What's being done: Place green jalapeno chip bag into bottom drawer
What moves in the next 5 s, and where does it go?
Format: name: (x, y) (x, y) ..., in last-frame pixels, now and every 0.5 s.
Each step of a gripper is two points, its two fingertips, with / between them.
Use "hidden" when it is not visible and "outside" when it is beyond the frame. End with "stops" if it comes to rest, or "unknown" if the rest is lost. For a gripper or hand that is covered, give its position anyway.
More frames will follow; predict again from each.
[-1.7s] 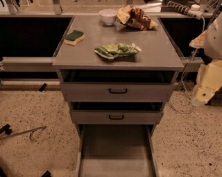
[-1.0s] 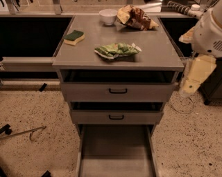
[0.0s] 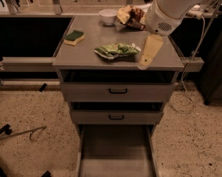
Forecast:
green jalapeno chip bag: (118, 51) (118, 51) (118, 51) (118, 51) (118, 51) (117, 50) (117, 49) (120, 49) (126, 55) (130, 62) (132, 69)
robot gripper: (142, 68)/(140, 22) (131, 66)/(130, 23) (119, 64)/(119, 24) (111, 63)/(110, 26) (109, 64)/(108, 30) (108, 59)/(107, 37) (109, 54)/(108, 43) (113, 50)/(112, 46) (118, 53)/(118, 49) (122, 58)/(121, 54) (123, 64)/(123, 60)

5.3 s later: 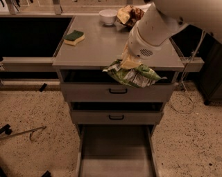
green jalapeno chip bag: (134, 74) (127, 96) (121, 118) (117, 128) (114, 128) (116, 134) (117, 141) (116, 136) (113, 135) (113, 135) (115, 139)
robot gripper: (124, 68)/(123, 64) (118, 90)/(118, 85) (112, 111)/(113, 106) (108, 121)/(109, 117) (106, 122)/(108, 117) (108, 129)/(110, 125) (110, 137)/(112, 132) (109, 132)/(110, 128) (108, 130)/(109, 126) (108, 131)/(110, 127) (112, 135)/(114, 131)

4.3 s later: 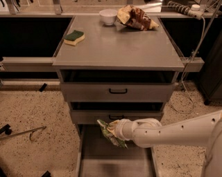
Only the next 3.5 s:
green jalapeno chip bag: (112, 134) (114, 138) (117, 142) (119, 146) (123, 153) (126, 157) stops
robot gripper: (107, 129)/(109, 125) (111, 133)/(113, 130) (114, 138)/(116, 134) (118, 142)/(120, 139) (122, 149)/(123, 145) (124, 153)/(126, 150) stops

